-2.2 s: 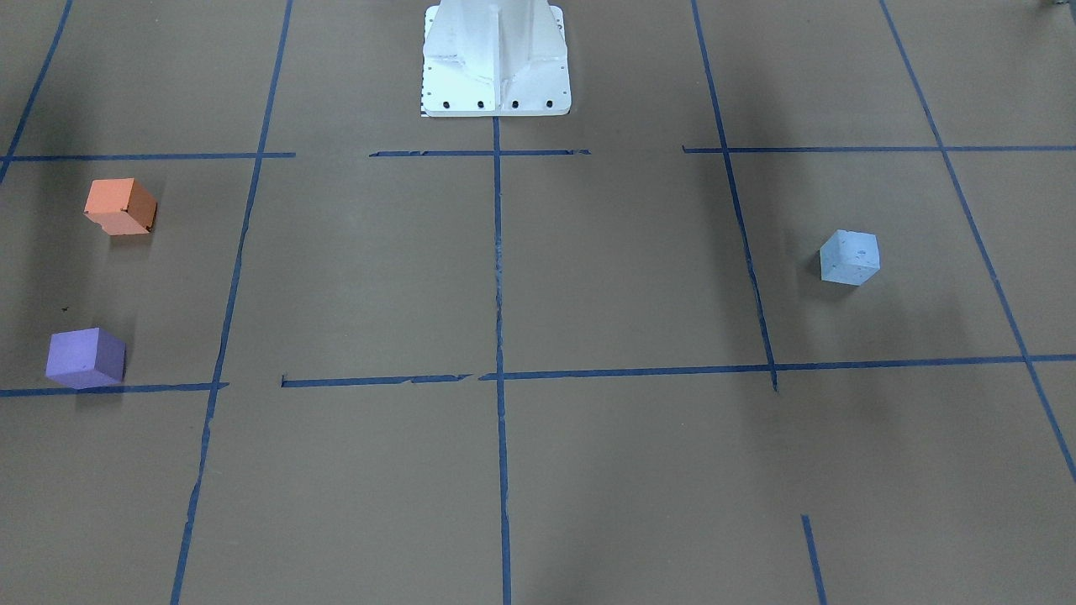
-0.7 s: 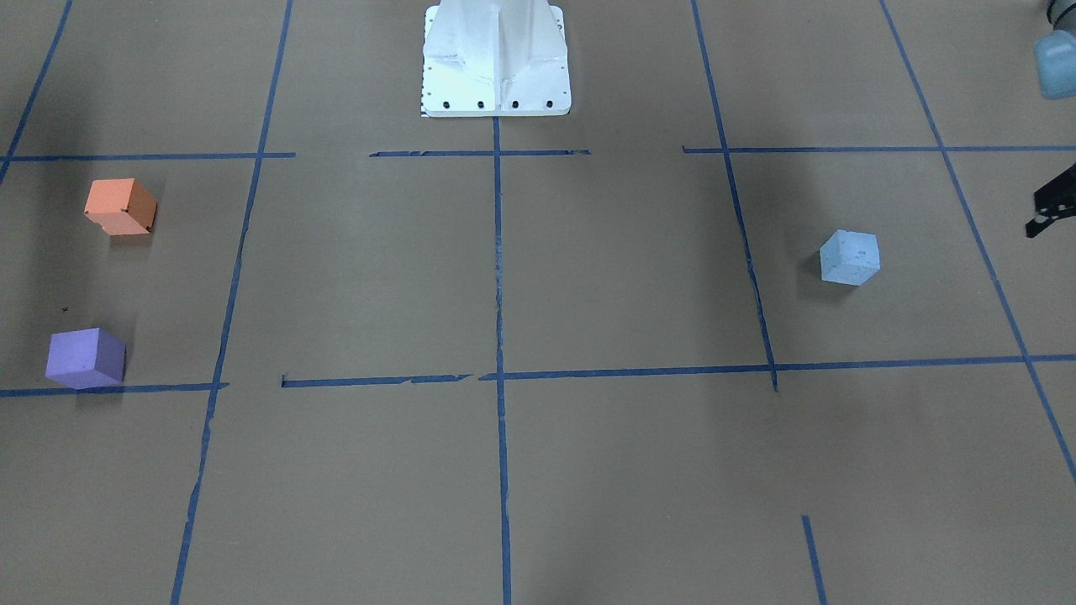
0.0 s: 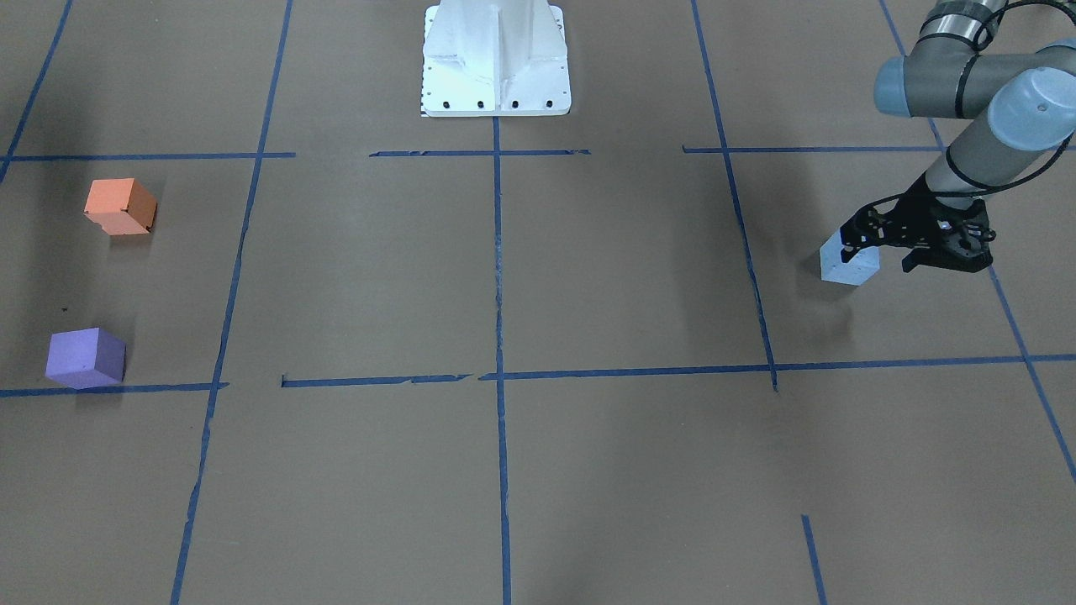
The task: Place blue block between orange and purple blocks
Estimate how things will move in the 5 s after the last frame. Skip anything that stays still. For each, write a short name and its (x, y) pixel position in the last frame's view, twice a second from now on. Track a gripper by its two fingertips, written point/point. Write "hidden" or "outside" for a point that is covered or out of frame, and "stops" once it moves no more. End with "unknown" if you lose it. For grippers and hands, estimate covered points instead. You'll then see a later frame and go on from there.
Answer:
light blue block: (849, 257) (848, 258) (846, 258) (804, 259) (697, 259) (589, 259) (519, 256) (512, 255) stops
robot's left gripper: (903, 269)/(846, 259) (884, 264)/(829, 255) (870, 260)/(817, 253) (844, 263)/(810, 258) (758, 275)/(721, 272) (605, 254)/(569, 253) (533, 252)/(497, 252) (532, 249)/(486, 249) (566, 246)/(506, 246) (723, 263)/(659, 254) (969, 258)/(897, 243)
robot's right gripper: outside outside outside outside outside outside outside outside outside outside (34, 243)/outside

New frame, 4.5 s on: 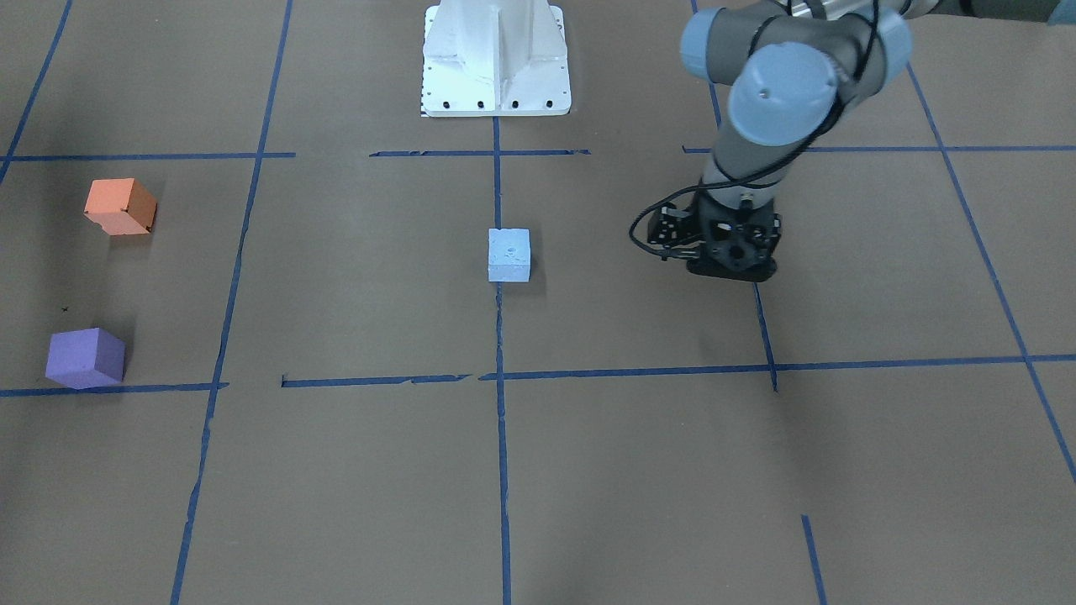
light blue block: (509, 255) (509, 255) (509, 255) (509, 255) (509, 255) (509, 255) (507, 255) (503, 256) (395, 263) (288, 270) (184, 266)
robot's left gripper: (727, 263)/(662, 255) (974, 257)/(902, 242) outside outside/(1074, 172) stops
robot's right gripper: outside (38, 243)/outside (275, 235)/(202, 250) (458, 229)/(391, 234) (544, 256)/(483, 256) (534, 262)/(475, 262) (526, 248)/(471, 248) (524, 248)/(477, 248) (494, 271)/(457, 272) (353, 276)/(312, 280) (185, 253)/(140, 256)

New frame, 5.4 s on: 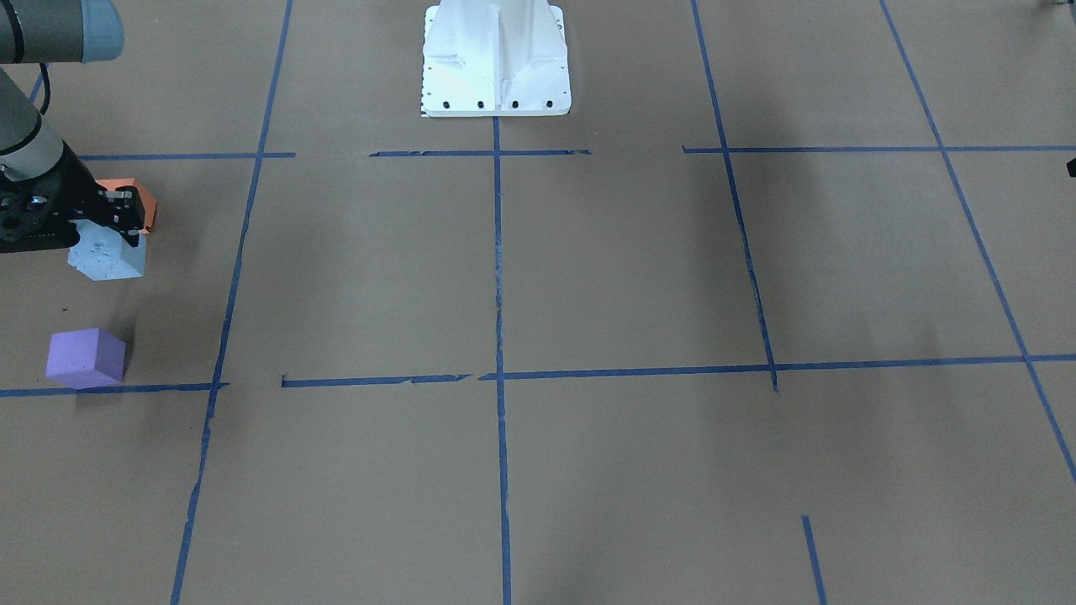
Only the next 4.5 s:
light blue block: (108, 252) (108, 260) (108, 267) (108, 274) stops
robot's right gripper: (137, 242)/(92, 246) (129, 247)/(86, 249) (130, 272)/(90, 274) (136, 268)/(93, 271) (126, 260)/(63, 265) outside outside outside stops

